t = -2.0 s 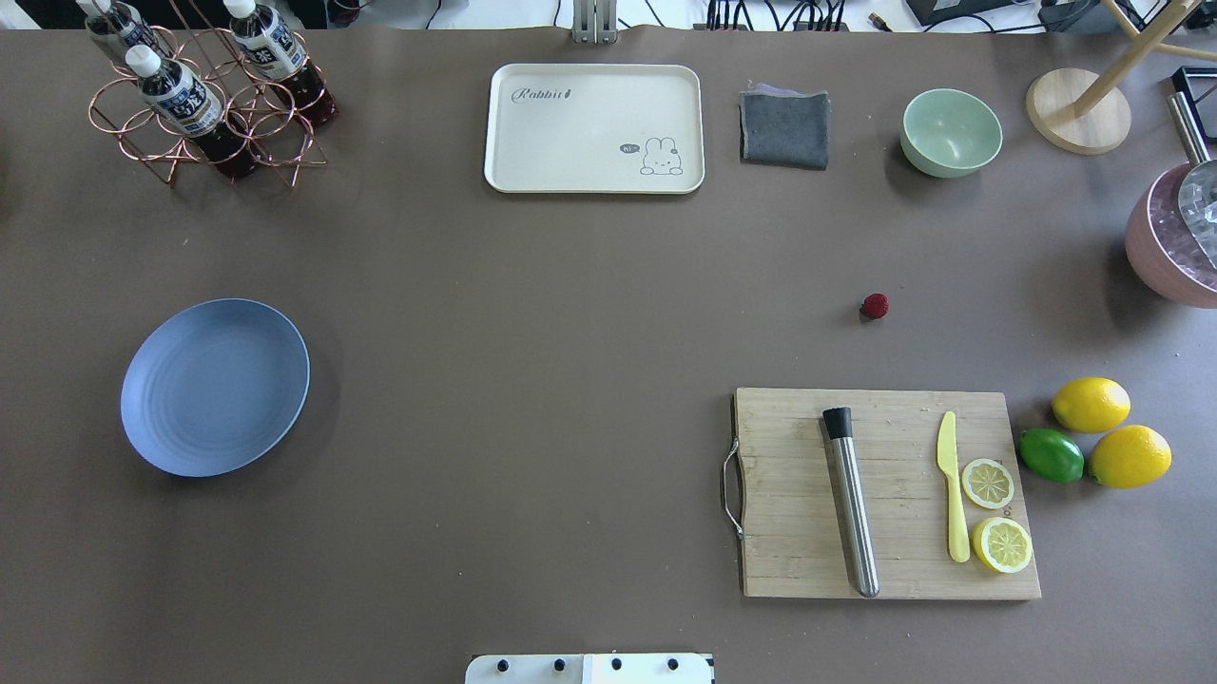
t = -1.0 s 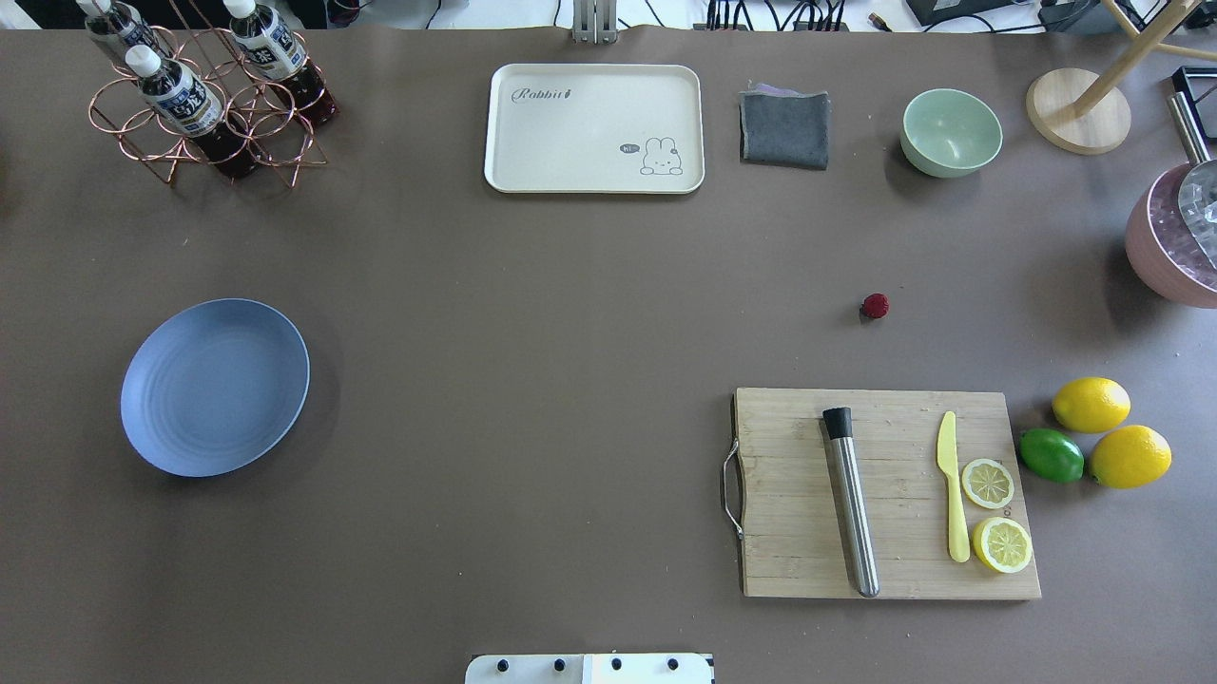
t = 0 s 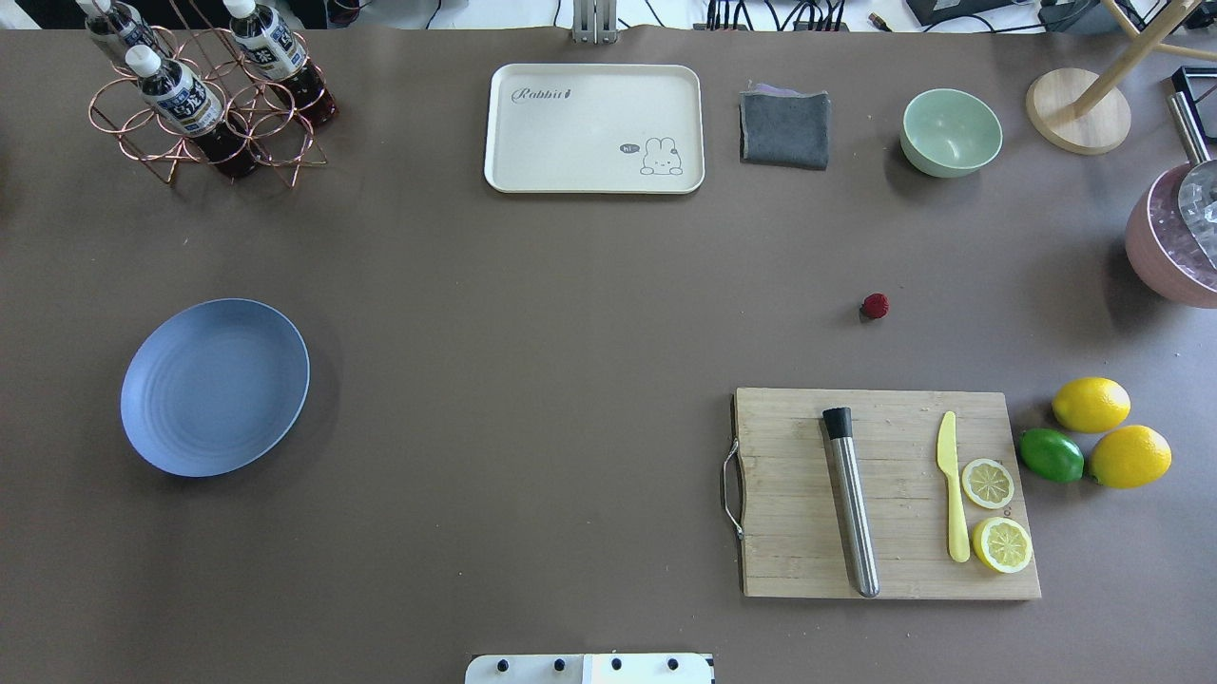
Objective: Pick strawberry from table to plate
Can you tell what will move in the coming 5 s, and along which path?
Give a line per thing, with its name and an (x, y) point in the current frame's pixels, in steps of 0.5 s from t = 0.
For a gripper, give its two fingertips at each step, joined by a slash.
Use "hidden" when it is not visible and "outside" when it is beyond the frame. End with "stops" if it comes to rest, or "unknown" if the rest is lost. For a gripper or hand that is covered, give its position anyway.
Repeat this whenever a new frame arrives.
blue plate: (215, 388) (215, 388) (215, 388) (215, 388) (215, 388) (215, 388) (215, 388) (250, 366) (294, 339) (338, 312) (479, 298)
robot's left gripper: outside outside outside outside (30, 210)/(78, 231) (105, 300)/(154, 311) (130, 350)/(177, 357) (151, 358)/(178, 363) (173, 357)/(175, 357) (262, 301)/(263, 301) (422, 268)/(425, 268)
robot's right gripper: outside outside outside outside outside outside (1212, 244)/outside stops

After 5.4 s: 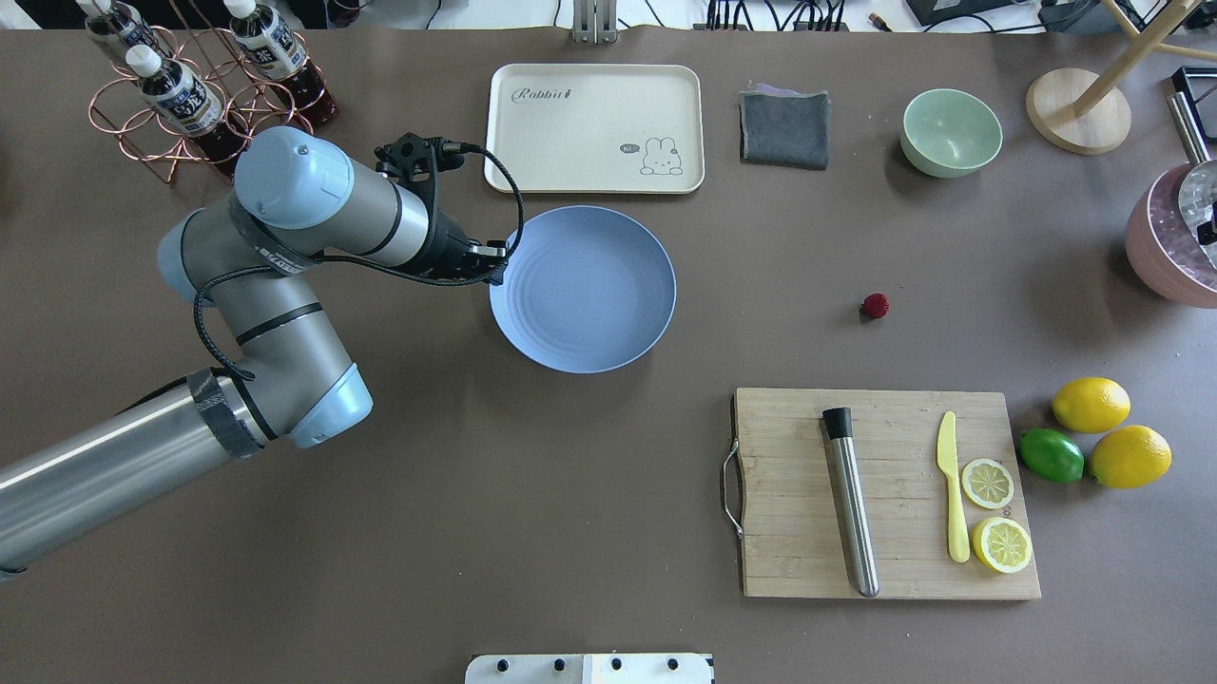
blue plate: (582, 289) (592, 303) (603, 317) stops
robot's left gripper: (492, 279)/(494, 279) (510, 293)/(513, 293) (507, 299)/(524, 299) (416, 248)/(475, 249) (224, 166)/(282, 177) outside/(37, 146) outside outside outside stops
robot's right gripper: (1206, 240)/outside (1204, 238)/outside (1197, 233)/outside (1140, 209)/outside (1033, 196)/(1109, 210) (932, 215)/(1005, 231) (860, 275)/(931, 284) (846, 311)/(915, 308) (846, 295)/(914, 292) (841, 297)/(905, 296) (839, 307)/(894, 308)

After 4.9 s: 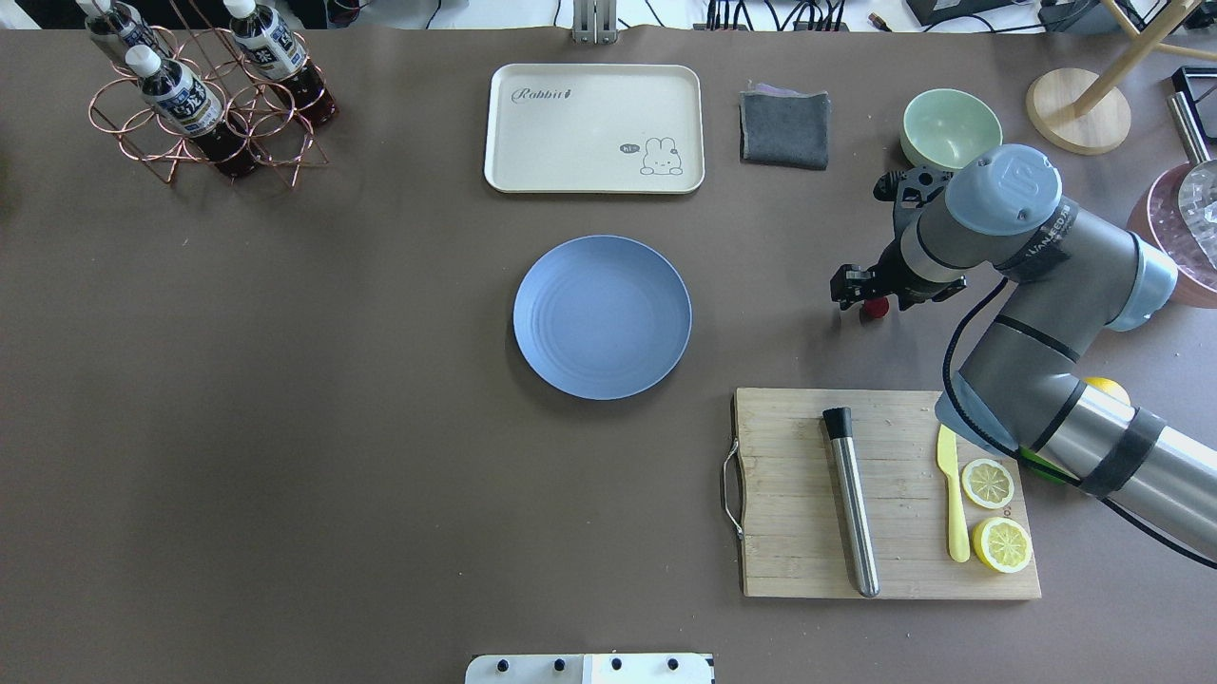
red strawberry: (875, 306) (858, 300) (800, 283) (685, 286) hidden hidden hidden hidden (595, 317) stops
robot's right gripper: (840, 305)/(897, 306) (844, 310)/(867, 311) (782, 284)/(805, 288) (670, 283)/(692, 291) (579, 304)/(601, 312) (580, 314)/(602, 321) (581, 316)/(603, 322) (566, 291)/(624, 307) (650, 207)/(718, 225) (858, 150)/(931, 152) (1103, 154)/(1181, 138)

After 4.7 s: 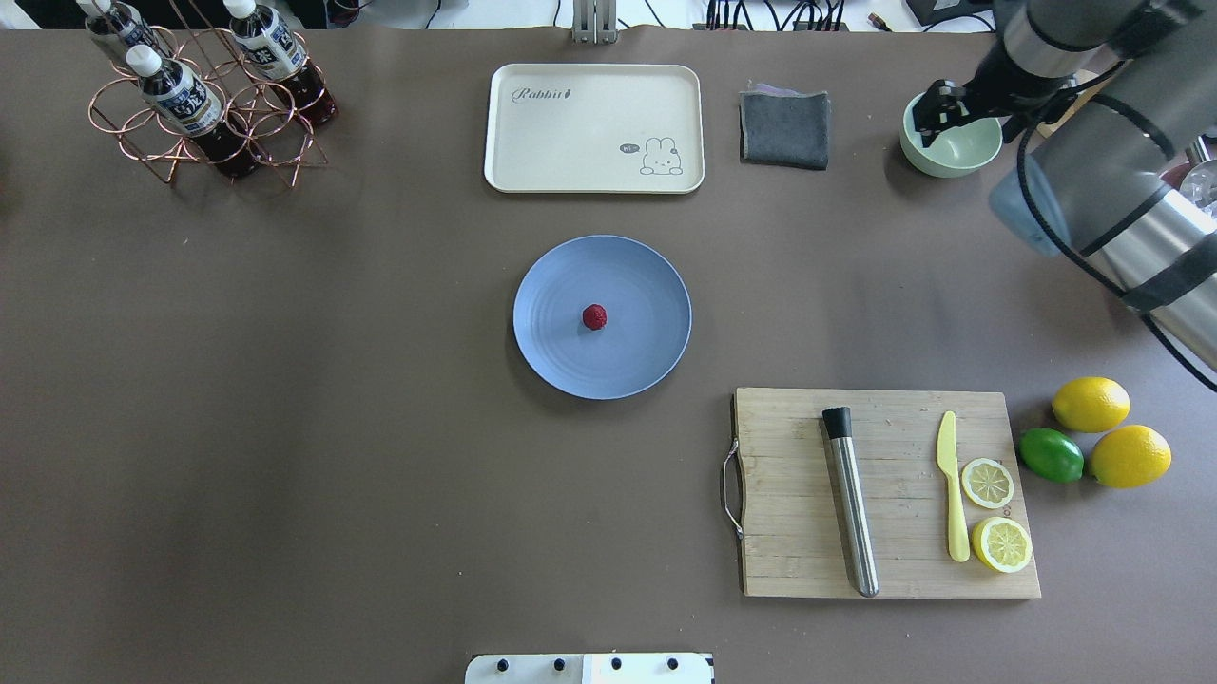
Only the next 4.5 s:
robot's right gripper: (931, 144)/(1007, 139) (1168, 164)/outside outside outside outside stops

